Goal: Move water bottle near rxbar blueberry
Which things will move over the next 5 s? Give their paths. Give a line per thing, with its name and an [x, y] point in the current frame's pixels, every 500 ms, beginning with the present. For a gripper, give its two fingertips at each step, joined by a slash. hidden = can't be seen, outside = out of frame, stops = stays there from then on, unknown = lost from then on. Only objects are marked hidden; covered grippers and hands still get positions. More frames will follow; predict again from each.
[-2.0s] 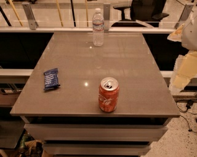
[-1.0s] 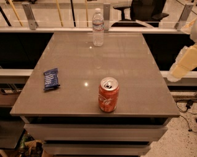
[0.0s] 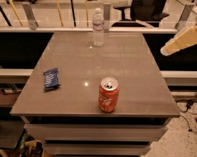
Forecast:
robot gripper: [163, 52]/[196, 15] [158, 41]/[195, 10] [151, 33]/[187, 6] [147, 33]/[183, 6] [135, 31]/[169, 7] [123, 29]/[155, 8] [114, 29]/[144, 10] [110, 30]/[138, 11] [106, 29]/[132, 13] [100, 29]/[124, 14] [94, 29]/[116, 14]

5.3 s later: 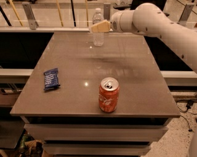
clear plastic water bottle: [98, 28] [98, 28] [98, 28] [98, 28] [97, 28] [96, 28] [95, 28] [94, 26] [93, 24] [83, 24] [76, 26]
robot gripper: [91, 29]/[111, 15] [89, 28]/[109, 15] [87, 27]/[106, 15] [86, 26]/[102, 16] [88, 24]/[96, 19] [88, 23]/[95, 19] [87, 23]/[95, 19] [87, 21]/[94, 17] [85, 18]/[93, 13] [75, 18]/[82, 13] [67, 19]/[75, 15]

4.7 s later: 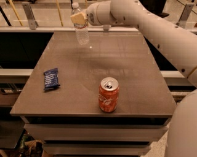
clear plastic water bottle: [80, 25] [74, 26] [72, 26] [69, 26] [63, 28] [56, 34] [48, 38] [43, 42] [45, 46] [49, 48] [58, 46]
robot gripper: [71, 18]/[79, 13] [65, 20]/[73, 15] [62, 20]/[70, 15] [59, 20]/[67, 15] [53, 22]/[61, 17] [45, 28]/[54, 23] [37, 32]/[46, 27] [32, 36]/[41, 31] [32, 39]/[43, 34] [36, 41]/[48, 36] [47, 39]/[58, 35]

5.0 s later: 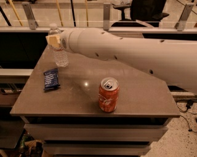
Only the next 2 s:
clear plastic water bottle: [58, 46] [59, 44] [59, 44] [61, 43] [63, 44]
robot gripper: [47, 39]/[58, 35] [48, 36]/[60, 32] [48, 36]/[60, 32] [46, 36]/[66, 31] [37, 40]/[74, 29]

